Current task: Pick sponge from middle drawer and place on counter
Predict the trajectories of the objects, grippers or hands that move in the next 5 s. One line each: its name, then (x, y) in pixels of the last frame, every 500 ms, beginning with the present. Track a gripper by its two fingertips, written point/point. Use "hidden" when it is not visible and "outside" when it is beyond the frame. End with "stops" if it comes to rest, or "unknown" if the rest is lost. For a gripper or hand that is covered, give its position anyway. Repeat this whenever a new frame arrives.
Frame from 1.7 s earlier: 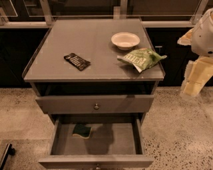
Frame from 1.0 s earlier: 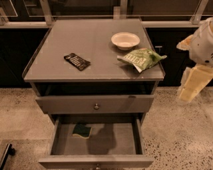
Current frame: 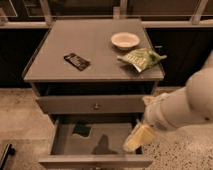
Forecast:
robot gripper with yellow fingers: (126, 148)/(143, 98) (121, 150)/(141, 103) (114, 153)/(135, 111) (106, 158)/(128, 121) (103, 159)/(125, 125) (104, 153)/(125, 121) (105, 147)/(125, 117) (106, 143)/(125, 115) (104, 142)/(123, 115) (102, 141)/(120, 115) (100, 141)/(117, 115)

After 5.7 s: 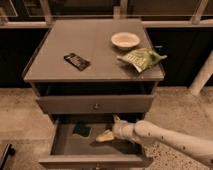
robot gripper with yellow fingers: (97, 140)/(114, 115) (88, 139)/(105, 114) (82, 140)/(97, 114) (78, 141)/(93, 115) (78, 141)/(92, 115) (76, 142)/(91, 116) (74, 143)/(88, 117) (75, 143)/(88, 120) (76, 140)/(85, 123) (77, 137)/(83, 125) (77, 137)/(83, 125)

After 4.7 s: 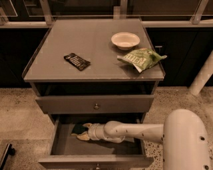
green and yellow sponge: (80, 130) (80, 130) (79, 131) (78, 131) (80, 131) (84, 129) (89, 127) (87, 135) (82, 144) (82, 132) (83, 119)
robot gripper with yellow fingers: (77, 137)/(83, 125) (77, 137)/(83, 125) (76, 138)/(82, 126) (75, 138)/(82, 125) (77, 139)/(85, 126) (81, 137)/(88, 122) (87, 137)/(92, 120) (85, 145)/(88, 126) (80, 154)/(82, 132) (82, 142)/(82, 120) (84, 130)/(82, 107)

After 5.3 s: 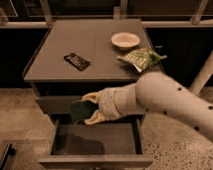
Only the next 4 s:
green and yellow sponge: (84, 111) (83, 98) (88, 84) (95, 71) (98, 62) (101, 52) (101, 49) stops
robot gripper with yellow fingers: (85, 122)/(82, 99) (85, 110)/(80, 85) (91, 96)/(85, 72) (98, 82)/(92, 60) (100, 72)/(96, 51) (102, 62)/(100, 42) (103, 58)/(101, 39) stops

